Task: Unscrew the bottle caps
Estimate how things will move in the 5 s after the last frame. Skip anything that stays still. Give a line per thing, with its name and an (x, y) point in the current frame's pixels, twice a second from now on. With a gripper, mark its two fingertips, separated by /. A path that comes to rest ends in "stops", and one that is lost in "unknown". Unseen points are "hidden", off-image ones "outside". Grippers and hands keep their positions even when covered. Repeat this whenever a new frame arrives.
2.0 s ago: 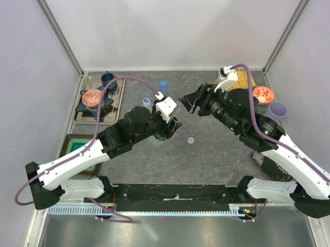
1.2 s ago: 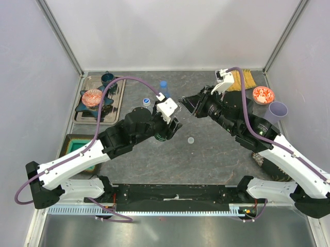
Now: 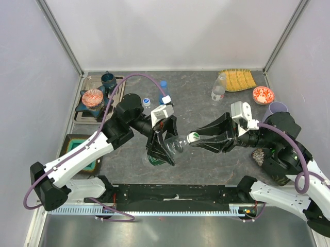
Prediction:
clear bottle with green label: (169, 149) (171, 136) (175, 129) (172, 125) (172, 125) (172, 127) (171, 140) (169, 150) (171, 147) (173, 143) (164, 139)
white and green bottle cap: (194, 137) (193, 118) (196, 109) (190, 102) (190, 101) (189, 104) (191, 124) (190, 136) (202, 124) (213, 112) (218, 99)
robot's left gripper: (183, 152)/(175, 162) (184, 134)/(182, 146) (183, 119)/(190, 131) (176, 112)/(186, 123) (175, 113)/(185, 123) (178, 116)/(186, 128) (184, 137)/(183, 152) (184, 153)/(175, 164) (184, 152)/(175, 163) (186, 144)/(181, 155) (170, 131)/(173, 143)
robot's right gripper: (191, 140)/(191, 134) (195, 125)/(204, 105) (190, 94)/(206, 91) (188, 98)/(201, 97) (189, 100)/(195, 100) (188, 104)/(192, 102) (187, 126)/(188, 119) (186, 142)/(185, 134) (187, 140)/(187, 132) (207, 114)/(210, 108) (200, 124)/(205, 124)

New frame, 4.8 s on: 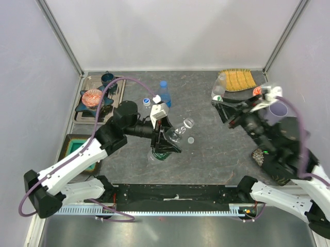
clear bottle with green label: (170, 141) (158, 137) (155, 138) (155, 138) (156, 138) (162, 137) (166, 136) (167, 135) (175, 126) (201, 112) (227, 102)
white and green bottle cap: (218, 99) hidden hidden (201, 141) stops
robot's left gripper: (182, 139)/(181, 150) (165, 129)/(169, 140) (164, 132)/(169, 142) (163, 132)/(169, 143) (164, 132)/(169, 143) (172, 131)/(177, 141) (178, 131)/(182, 142) (178, 128)/(183, 139) (176, 123)/(184, 138) (152, 116)/(167, 127) (143, 123)/(158, 135)
robot's right gripper: (213, 100)/(218, 98) (204, 138)/(209, 138) (203, 142)/(207, 142) (201, 140)/(207, 141) (201, 136)/(214, 137) (197, 99)/(209, 98) (180, 111)/(188, 107) (179, 114)/(185, 111) (181, 114)/(184, 113) (213, 83)/(219, 84) (233, 89)/(239, 90)

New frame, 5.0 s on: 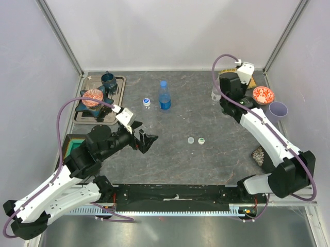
clear bottle with green label: (228, 102) (237, 104) (236, 101) stops
robot's left gripper: (143, 123)/(158, 135) (146, 126)/(160, 138) (146, 126)/(160, 139) (147, 126)/(160, 138) (147, 126)/(161, 138) (147, 126)/(161, 138) (148, 127)/(161, 139) (148, 127)/(162, 139) (141, 121)/(157, 131) (119, 121)/(138, 123) (123, 123)/(141, 126)
robot's right gripper: (236, 88)/(241, 90) (245, 90)/(250, 92) (244, 87)/(249, 90) (243, 86)/(248, 89) (240, 85)/(250, 89) (241, 86)/(248, 89) (240, 86)/(248, 89) (237, 80)/(250, 87) (215, 58)/(231, 63) (165, 91)/(181, 88) (157, 80)/(173, 78)

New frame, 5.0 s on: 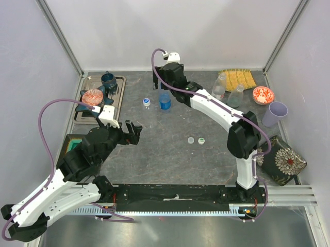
blue bottle with blue label: (164, 97) (166, 97) (177, 96) (174, 116) (171, 128) (165, 129) (162, 130) (166, 126) (163, 119) stops
blue bottle cap: (163, 84) hidden hidden hidden hidden hidden hidden (181, 102) (175, 97) stops
robot's left gripper: (123, 123)/(141, 126) (125, 123)/(143, 127) (126, 115)/(145, 120) (151, 94)/(161, 105) (164, 113)/(166, 128) (172, 125)/(173, 139) (172, 128)/(173, 138) (172, 121)/(179, 131) (163, 111)/(174, 120) stops
robot's right gripper: (157, 80)/(173, 78) (163, 85)/(169, 84) (179, 79)/(186, 79) (181, 100)/(186, 98) (174, 106)/(178, 104) (166, 109)/(169, 107) (166, 110)/(170, 107) (178, 94)/(190, 92) (177, 90)/(189, 90) (171, 89)/(182, 90) (173, 91)/(177, 91)

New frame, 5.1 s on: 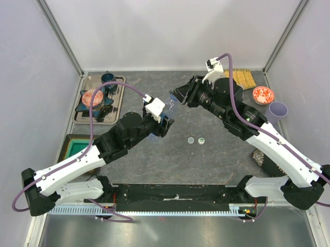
blue bottle with blue label: (162, 119) (160, 125) (162, 139) (160, 143) (161, 137) (164, 126) (161, 117) (160, 116) (160, 117) (160, 125) (165, 141)
blue bottle cap: (174, 96) (172, 103) (176, 116) (177, 124) (177, 116) (178, 103) (173, 94) (171, 93) (171, 95) (173, 104) (181, 121)
robot's left gripper: (163, 111)/(174, 120) (166, 119)/(173, 130) (174, 139)/(169, 150) (171, 149)/(163, 158) (172, 138)/(167, 150) (171, 120)/(177, 131) (159, 108)/(171, 116) (158, 108)/(170, 116) (158, 109)/(169, 117) (165, 117)/(173, 128) (177, 142)/(172, 154)
robot's right gripper: (172, 91)/(177, 91) (169, 99)/(172, 97) (172, 118)/(173, 112) (173, 131)/(172, 123) (172, 121)/(177, 103) (174, 95)/(186, 86) (172, 87)/(186, 86) (167, 87)/(178, 87) (168, 89)/(172, 89) (169, 99)/(172, 96) (176, 124)/(175, 118)

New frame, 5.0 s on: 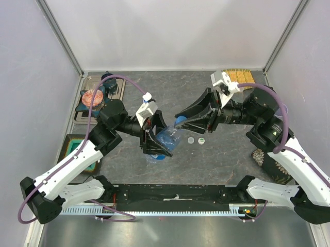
blue bottle with blue label: (165, 141) (164, 143) (164, 136) (148, 128) (136, 127) (135, 129) (136, 128) (140, 127) (152, 126) (157, 126) (159, 127)
blue bottle cap: (181, 120) (182, 125) (190, 114) hidden hidden hidden hidden (179, 132) stops
robot's left gripper: (177, 141)/(172, 153) (176, 145)/(168, 156) (175, 138)/(171, 149) (157, 124)/(162, 133) (140, 121)/(148, 130) (140, 123)/(148, 131) (140, 123)/(148, 132) (143, 123)/(151, 131) (157, 123)/(164, 131) (164, 122)/(170, 131) (166, 124)/(171, 133)
robot's right gripper: (175, 123)/(175, 117) (177, 132)/(176, 125) (180, 121)/(180, 115) (190, 92)/(195, 90) (182, 123)/(186, 122) (182, 131)/(186, 130) (179, 132)/(186, 130) (178, 113)/(190, 111) (176, 90)/(189, 85) (165, 107)/(174, 101) (166, 108)/(169, 106)

